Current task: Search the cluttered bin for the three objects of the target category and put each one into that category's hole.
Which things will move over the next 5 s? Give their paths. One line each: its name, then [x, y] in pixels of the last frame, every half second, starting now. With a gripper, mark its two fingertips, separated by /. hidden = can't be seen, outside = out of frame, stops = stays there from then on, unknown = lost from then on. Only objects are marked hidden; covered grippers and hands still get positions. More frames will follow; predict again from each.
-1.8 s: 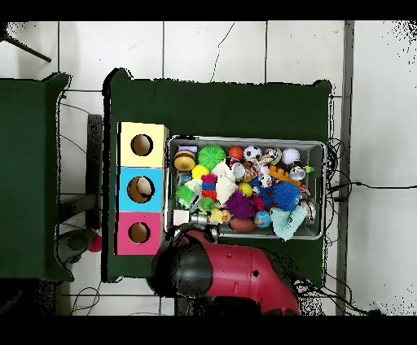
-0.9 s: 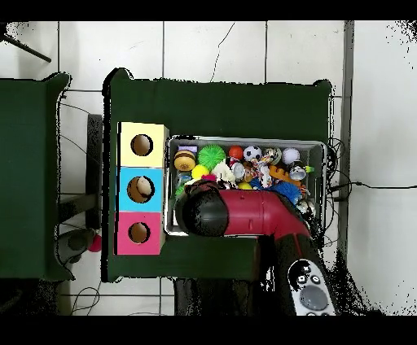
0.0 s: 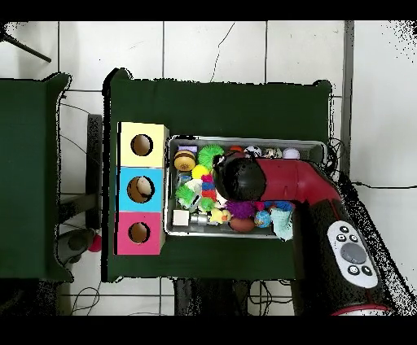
gripper: [228, 156]/[242, 154] [235, 153]/[249, 150] [240, 153]/[253, 150] [248, 152]/[261, 150] [252, 153]/[265, 150] [254, 154]/[266, 150] [250, 156]/[262, 152] [244, 160]/[256, 156] [247, 166]/[259, 161] [250, 167]/[261, 162] [260, 161]/[271, 156]

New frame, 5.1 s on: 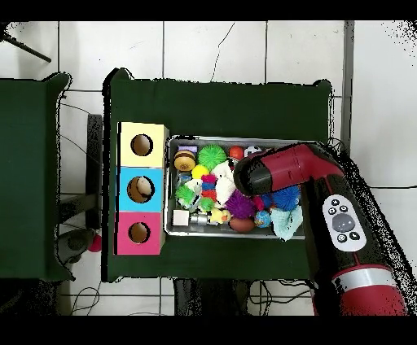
gripper: [261, 161]/[272, 155] [264, 159]/[276, 152] [265, 163]/[276, 158] [266, 175]/[278, 171] [271, 178]/[271, 178] [259, 178]/[259, 178] [245, 173]/[245, 173] [228, 175]/[228, 175] [198, 175]/[198, 175] [173, 174]/[173, 174] [159, 171]/[159, 171]

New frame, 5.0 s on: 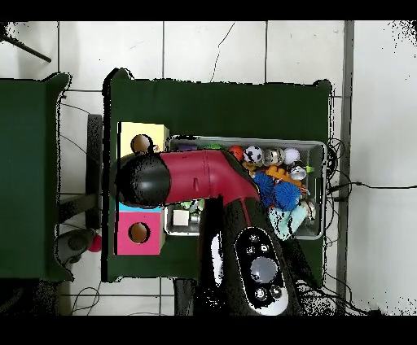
multicolored knotted rope toy: [156, 158] [149, 152] [145, 148] [140, 149] [139, 148] [138, 145] [139, 144] [140, 143] [136, 142] [133, 140] [139, 142]
gripper: [160, 171]/[160, 171] [157, 165]/[157, 165] [154, 160]/[154, 160] [145, 164]/[145, 164] [144, 161]/[144, 161] [144, 156]/[144, 156] [144, 155]/[144, 155] [145, 155]/[145, 155] [137, 153]/[137, 153] [127, 147]/[127, 147] [118, 139]/[133, 136]

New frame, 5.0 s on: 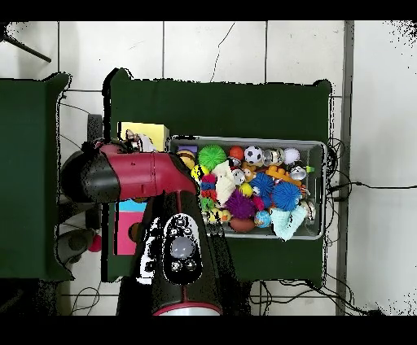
gripper: [118, 140]/[133, 138] [121, 125]/[136, 122] [128, 117]/[137, 114] [134, 117]/[134, 117] [141, 120]/[141, 120] [153, 119]/[153, 119] [160, 118]/[160, 118] [158, 129]/[158, 129] [156, 139]/[156, 139] [151, 145]/[151, 145] [146, 153]/[146, 153]

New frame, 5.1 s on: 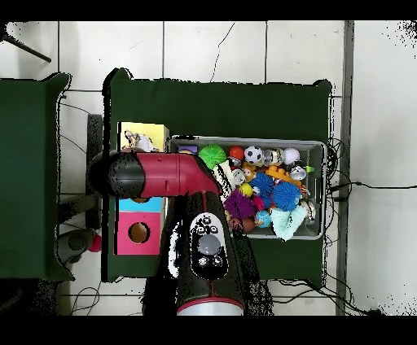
gripper: [145, 156]/[145, 156] [143, 151]/[143, 151] [142, 149]/[142, 149] [141, 154]/[141, 154] [136, 156]/[136, 156] [136, 155]/[136, 155] [137, 149]/[137, 149] [139, 152]/[139, 152] [141, 151]/[141, 151] [146, 148]/[146, 148] [146, 143]/[146, 143]

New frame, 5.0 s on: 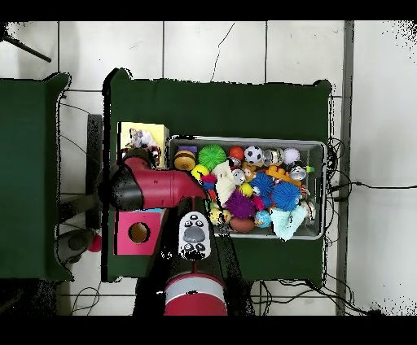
gripper: [146, 143]/[146, 143] [149, 145]/[149, 145] [150, 144]/[150, 144] [150, 144]/[150, 144] [147, 151]/[147, 151] [143, 155]/[143, 155] [143, 147]/[143, 147] [151, 119]/[151, 119] [149, 115]/[149, 115] [148, 126]/[148, 126] [148, 131]/[148, 131]

